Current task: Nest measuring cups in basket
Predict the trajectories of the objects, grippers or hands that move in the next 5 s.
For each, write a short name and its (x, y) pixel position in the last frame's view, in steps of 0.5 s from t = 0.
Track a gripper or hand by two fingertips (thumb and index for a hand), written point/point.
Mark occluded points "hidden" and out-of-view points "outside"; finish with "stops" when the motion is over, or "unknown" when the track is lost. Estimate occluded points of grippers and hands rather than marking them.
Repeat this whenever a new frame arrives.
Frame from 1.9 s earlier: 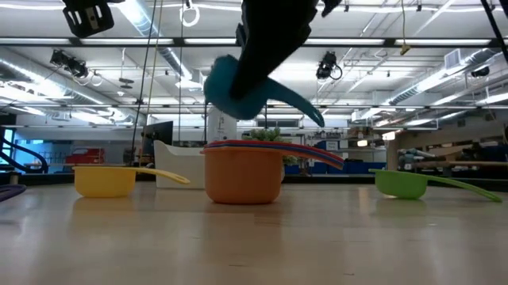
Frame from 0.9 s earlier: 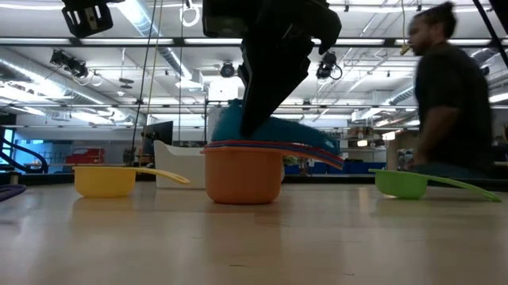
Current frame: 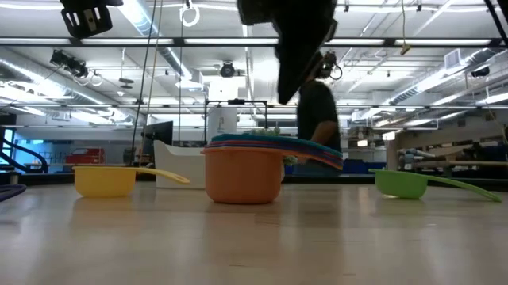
hand on the left: outside outside outside (108, 154)/(102, 152) (86, 157)/(79, 158) outside outside (19, 65)/(3, 57) (37, 69)/(22, 61) (66, 75)/(54, 69) (96, 81)/(86, 76)
hand on the right: outside outside outside outside (107, 158)/(104, 164) outside (125, 159)/(130, 164) (121, 137)/(129, 139) (121, 123)/(127, 123) (121, 117)/(119, 117) (121, 110)/(111, 112)
robot's left gripper: (120, 3)/outside (127, 9)/outside (128, 10)/outside (132, 13)/outside (133, 14)/outside (119, 57)/(115, 40) (122, 96)/(121, 79) (167, 97)/(173, 86) (154, 127)/(159, 120) (103, 144)/(99, 134) (186, 51)/(180, 40)
robot's right gripper: (284, 93)/(284, 102) (298, 111)/(302, 129) (295, 139)/(301, 151) (292, 142)/(297, 151) (293, 139)/(299, 151) (357, 127)/(355, 140) (406, 105)/(401, 122) (420, 123)/(411, 137) (424, 132)/(413, 142) (444, 115)/(427, 130) (408, 60)/(396, 78)

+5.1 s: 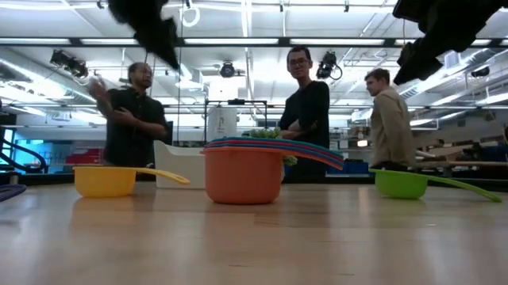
yellow measuring cup: (113, 180) (113, 180) (113, 180) (116, 170) (143, 130) (211, 99) (252, 111) (253, 137) (251, 147) stops
hand on the left: (102, 82)/(92, 78) (141, 97)/(137, 96) (180, 111)/(181, 114) (196, 116)/(203, 120) outside (139, 172)/(135, 175) (130, 171)/(126, 174) (86, 138)/(78, 140) (79, 133)/(70, 135) (111, 161)/(106, 164) (125, 166)/(121, 171)
hand on the right: (121, 109)/(110, 111) (153, 76)/(150, 71) (185, 42)/(190, 32) (200, 38)/(209, 28) (199, 91)/(206, 91) (200, 134)/(201, 139) outside (113, 165)/(107, 169) outside outside outside
robot's left gripper: (178, 67)/(172, 56) (133, 137)/(131, 131) (102, 184)/(95, 183) (105, 181)/(104, 181) (123, 126)/(122, 126) (207, 91)/(208, 90) (248, 115)/(249, 115) (234, 118)/(235, 112) (254, 87)/(249, 80) (267, 101)/(240, 97) (279, 138)/(257, 135)
robot's right gripper: (408, 67)/(396, 83) (396, 102)/(385, 113) (391, 114)/(383, 125) (392, 113)/(383, 125) (396, 117)/(388, 129) (390, 121)/(386, 132) (397, 128)/(393, 137) (398, 128)/(393, 137) (380, 114)/(377, 126) (378, 111)/(376, 124) (373, 104)/(371, 119)

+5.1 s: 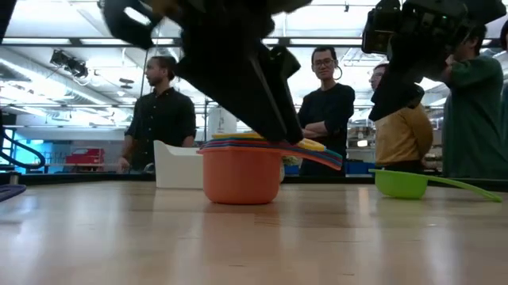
hand on the left: (127, 165)/(123, 172) (150, 124)/(151, 124) (171, 91)/(177, 87) (183, 96)/(194, 93) (196, 101)/(212, 99) (197, 98)/(215, 95) (185, 92)/(199, 100) (184, 113)/(193, 124) (191, 131)/(197, 139) (193, 133)/(197, 140) (194, 133)/(198, 141)
hand on the right: outside outside (181, 108)/(196, 106) (191, 112)/(203, 112) (201, 117)/(210, 118) (203, 116)/(212, 116) (193, 116)/(204, 118) (189, 126)/(197, 132) (190, 136)/(191, 143) stops
robot's left gripper: (296, 141)/(280, 139) (299, 118)/(289, 114) (278, 135)/(266, 131) (284, 150)/(275, 150) (297, 148)/(296, 149) (298, 130)/(297, 128) (254, 108)/(250, 108) (220, 108)/(216, 110) (182, 108)/(179, 109) (141, 100)/(139, 100) (128, 112)/(127, 110)
robot's right gripper: (373, 104)/(371, 119) (374, 105)/(372, 120) (340, 104)/(341, 121) (320, 141)/(324, 155) (316, 150)/(319, 166) (330, 158)/(334, 173) (378, 144)/(372, 152) (426, 172)/(408, 170) (424, 189)/(409, 184) (419, 186)/(412, 185) (391, 164)/(391, 164)

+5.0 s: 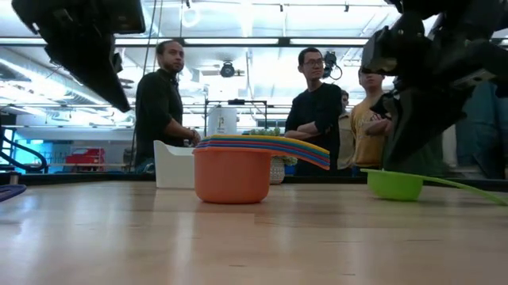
green measuring cup: (409, 185) (409, 185) (408, 184) (380, 149) (329, 106) (273, 100) (252, 119) (249, 130) (247, 138) (245, 144) (245, 144)
hand on the left: (194, 133)/(198, 141) (206, 112)/(214, 116) (174, 131)/(176, 138) (149, 158)/(147, 164) (133, 171)/(130, 176) (121, 172)/(119, 177) (125, 172)/(123, 177) outside outside outside outside
hand on the right: (191, 139)/(189, 145) (194, 126)/(202, 129) outside outside outside outside outside outside outside outside outside
robot's left gripper: (128, 112)/(127, 110) (125, 108)/(124, 106) (125, 108)/(124, 107) (116, 105)/(114, 104) (114, 103)/(113, 100) (107, 92)/(106, 88) (111, 77)/(111, 72) (111, 74)/(111, 70) (112, 72)/(112, 67) (111, 68)/(111, 63) (105, 68)/(105, 63)
robot's right gripper: (391, 164)/(391, 164) (401, 169)/(389, 168) (406, 196)/(398, 193) (379, 164)/(378, 164) (308, 98)/(308, 98) (252, 96)/(252, 96) (235, 125)/(235, 125) (231, 121)/(231, 121) (228, 120)/(228, 121) (224, 117)/(225, 122) (278, 110)/(278, 120)

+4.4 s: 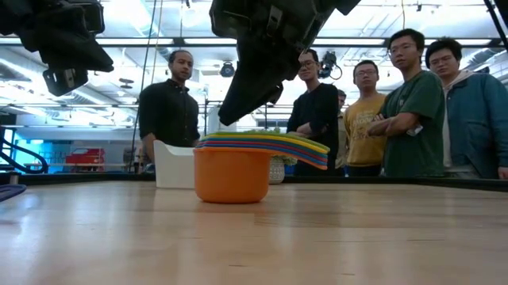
hand on the right: outside outside outside outside outside (144, 108)/(152, 109) (91, 165)/(98, 169) outside outside outside outside
robot's left gripper: (111, 68)/(111, 63) (105, 68)/(105, 63) (104, 72)/(103, 67) (104, 72)/(103, 67) (91, 72)/(90, 66) (54, 128)/(43, 105) outside (17, 184)/outside (54, 191)/(38, 173) (8, 205)/outside outside
robot's right gripper: (224, 117)/(225, 121) (260, 111)/(261, 119) (286, 123)/(290, 139) (283, 141)/(291, 154) (283, 148)/(289, 159) (309, 92)/(308, 109) (310, 60)/(312, 79) (314, 54)/(315, 76) (312, 54)/(314, 76) stops

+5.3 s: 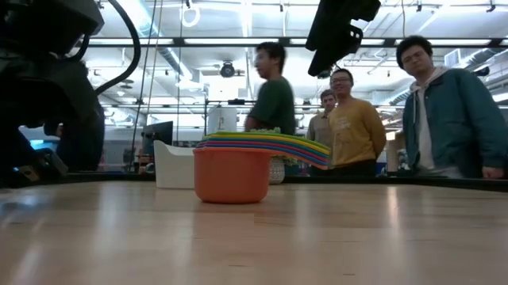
purple measuring cup: hidden hidden hidden hidden (21, 123) (108, 94) (197, 74) (253, 77) (264, 81) (252, 76) (240, 61)
robot's left gripper: outside outside outside outside (49, 107)/(48, 107) (122, 62)/(122, 62) (173, 45)/(173, 45) (229, 48)/(230, 47) (239, 51)/(240, 51) (234, 39)/(234, 38) outside
robot's right gripper: (310, 51)/(312, 75) (309, 51)/(312, 75) (309, 52)/(312, 75) (308, 52)/(310, 75) (290, 52)/(292, 76) (265, 40)/(270, 71) (253, 43)/(263, 71) (244, 29)/(256, 40) (260, 60)/(274, 67) (260, 44)/(266, 62) (280, 23)/(284, 50)

